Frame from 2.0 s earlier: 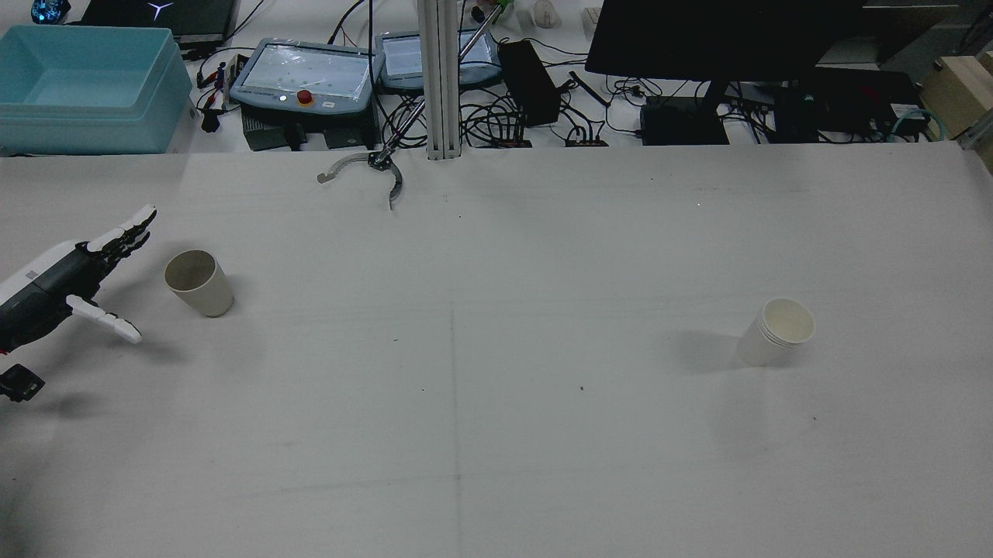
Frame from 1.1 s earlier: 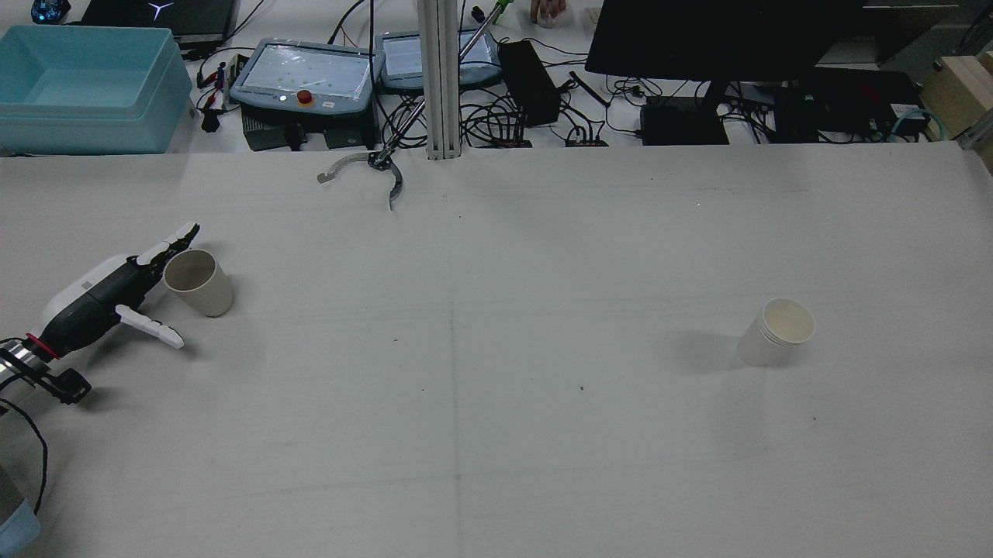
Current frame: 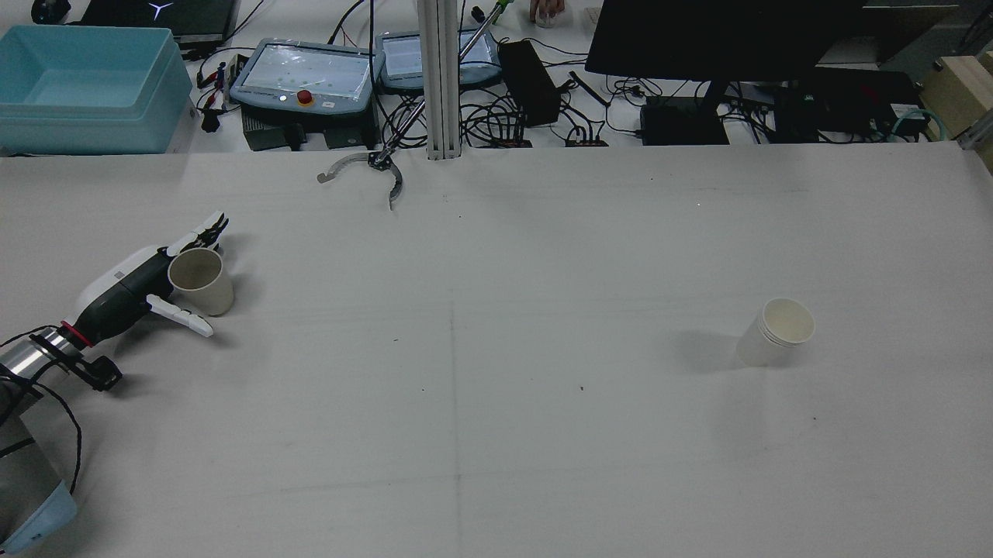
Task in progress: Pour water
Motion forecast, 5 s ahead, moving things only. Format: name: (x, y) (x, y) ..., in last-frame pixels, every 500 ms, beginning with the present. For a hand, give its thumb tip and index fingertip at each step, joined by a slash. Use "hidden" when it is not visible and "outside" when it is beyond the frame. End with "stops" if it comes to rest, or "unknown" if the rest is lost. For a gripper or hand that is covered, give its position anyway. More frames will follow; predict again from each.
beige cup: (202, 282) (203, 282) (202, 282) (200, 282) (196, 283) (194, 278) (194, 264) (192, 243) (180, 221) (169, 200) (165, 194)
left robot hand: (211, 333)/(223, 214) (208, 335)/(240, 239) (211, 330)/(239, 248) (214, 325)/(234, 255) (220, 313)/(219, 257) (221, 303)/(215, 251) (222, 288)/(215, 237) (220, 268)/(213, 216) (210, 247)/(202, 193) (200, 226)/(192, 170) (197, 220)/(188, 164)

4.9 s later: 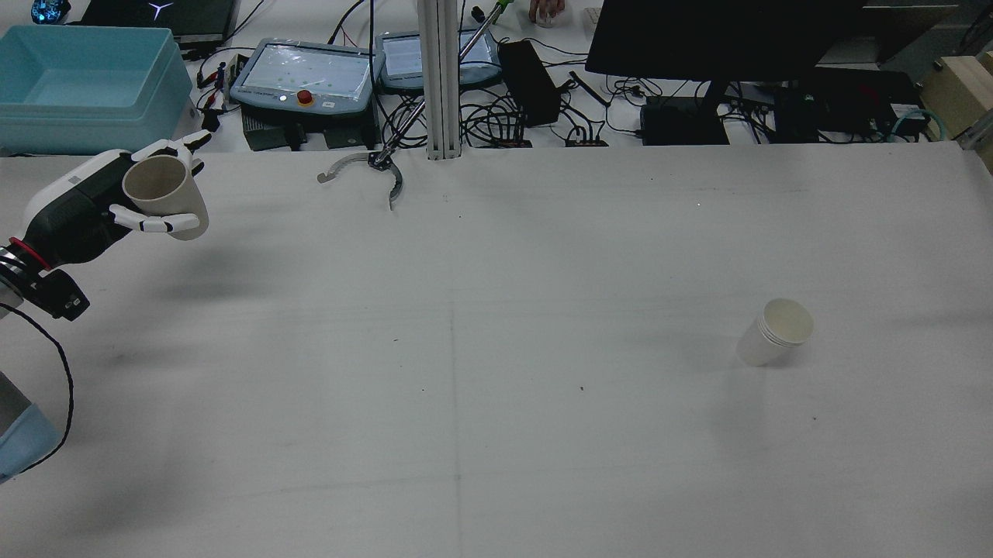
beige cup: (166, 195) (158, 187) (158, 187) (156, 186) (154, 184) (151, 182) (143, 176) (121, 161) (110, 160) stops
left robot hand: (199, 222)/(189, 166) (189, 212)/(181, 157) (189, 212)/(181, 156) (187, 210)/(180, 155) (185, 208)/(177, 152) (183, 206)/(175, 150) (174, 199)/(168, 143) (152, 186)/(148, 127) (142, 185)/(136, 126) stops
right robot hand: outside (985, 186)/(981, 84) (949, 214)/(939, 114) (914, 240)/(909, 143) (880, 266)/(881, 170) (848, 291)/(855, 197) (837, 312)/(858, 216) (818, 344)/(840, 252) (784, 372)/(803, 279) (771, 371)/(798, 281) (765, 368)/(792, 280)

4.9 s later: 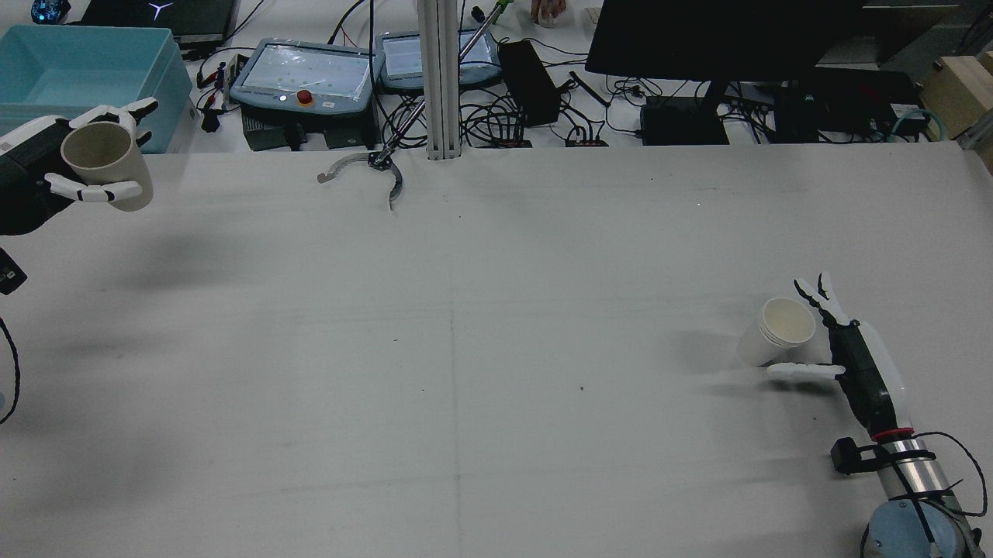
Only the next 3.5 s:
beige cup: (107, 164) (110, 169) (109, 171) (109, 174) (108, 174) (152, 154) (300, 171) (403, 197)
white paper cup: (776, 332) (775, 332) (770, 330) (765, 329) (770, 323) (790, 296) (803, 272) (804, 263)
left robot hand: (140, 189)/(135, 132) (143, 194)/(138, 135) (142, 196)/(137, 138) (141, 198)/(135, 141) (140, 198)/(134, 141) (185, 180)/(180, 121) (327, 200)/(328, 138) (425, 229)/(431, 166)
right robot hand: (768, 369)/(794, 281) (753, 364)/(779, 277) (743, 359)/(765, 274) (733, 354)/(750, 270) (732, 333)/(751, 285) (754, 300)/(769, 266) (767, 276)/(782, 241) (766, 270)/(782, 234)

